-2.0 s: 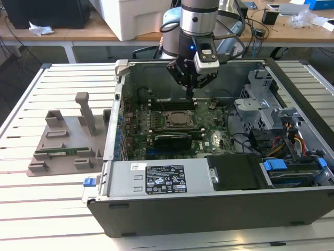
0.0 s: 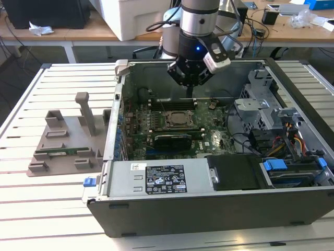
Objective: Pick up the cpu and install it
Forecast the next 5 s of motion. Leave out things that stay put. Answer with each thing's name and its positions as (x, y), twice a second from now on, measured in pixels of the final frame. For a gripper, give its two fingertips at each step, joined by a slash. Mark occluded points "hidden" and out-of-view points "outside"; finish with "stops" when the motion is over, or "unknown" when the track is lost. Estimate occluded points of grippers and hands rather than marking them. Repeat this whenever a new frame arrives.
gripper: (188, 96)/(188, 96) (188, 96)/(188, 96) (186, 96)/(186, 96) (181, 96)/(181, 96) (178, 96)/(178, 96) (176, 97)/(176, 97) (174, 97)/(174, 97) (171, 97)/(171, 97) (168, 96)/(167, 96) (163, 95)/(163, 95) (155, 94)/(154, 94)

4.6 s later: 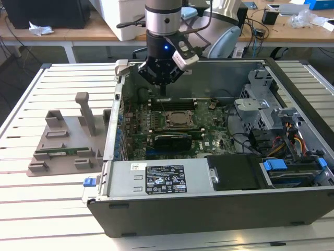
thin metal CPU socket lever: (162, 106) (162, 106) (163, 105) (164, 105) (166, 104) (174, 106) stops
gripper: (162, 95)/(162, 95) (153, 94)/(153, 94) (154, 96)/(154, 96) (159, 96)/(159, 96) (163, 96)/(163, 96) (168, 96)/(168, 96) (172, 97)/(172, 97) (173, 100)/(172, 100) (173, 101)/(172, 101) (172, 101)/(172, 101) (172, 98)/(172, 98)

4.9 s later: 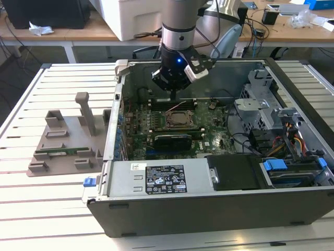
gripper: (172, 99)/(172, 99) (172, 97)/(172, 97) (172, 99)/(172, 99) (172, 102)/(172, 102) (173, 103)/(172, 103) (174, 105)/(174, 105) (175, 105)/(175, 105) (177, 106)/(177, 106) (179, 107)/(179, 107) (181, 107)/(180, 108) (182, 108)/(181, 108)

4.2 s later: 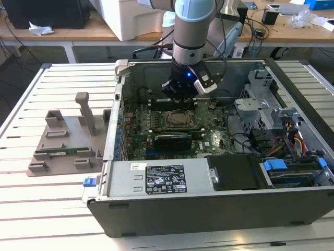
gripper: (180, 107)/(179, 107) (181, 108)/(181, 108) (182, 109)/(182, 109) (182, 110)/(182, 110) (182, 110)/(182, 110) (182, 110)/(182, 110) (183, 108)/(183, 108) (184, 112)/(183, 112) (184, 115)/(184, 115) (185, 109)/(185, 109) (186, 104)/(185, 104)

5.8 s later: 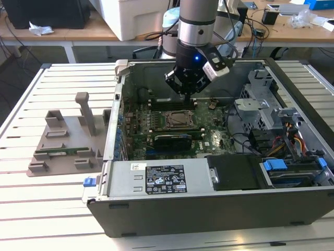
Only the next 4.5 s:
gripper: (186, 104)/(185, 104) (186, 104)/(185, 104) (187, 109)/(186, 109) (187, 112)/(187, 112) (186, 108)/(186, 108) (186, 112)/(185, 112) (185, 117)/(185, 117) (183, 120)/(183, 120) (179, 123)/(179, 123) (169, 128)/(169, 128)

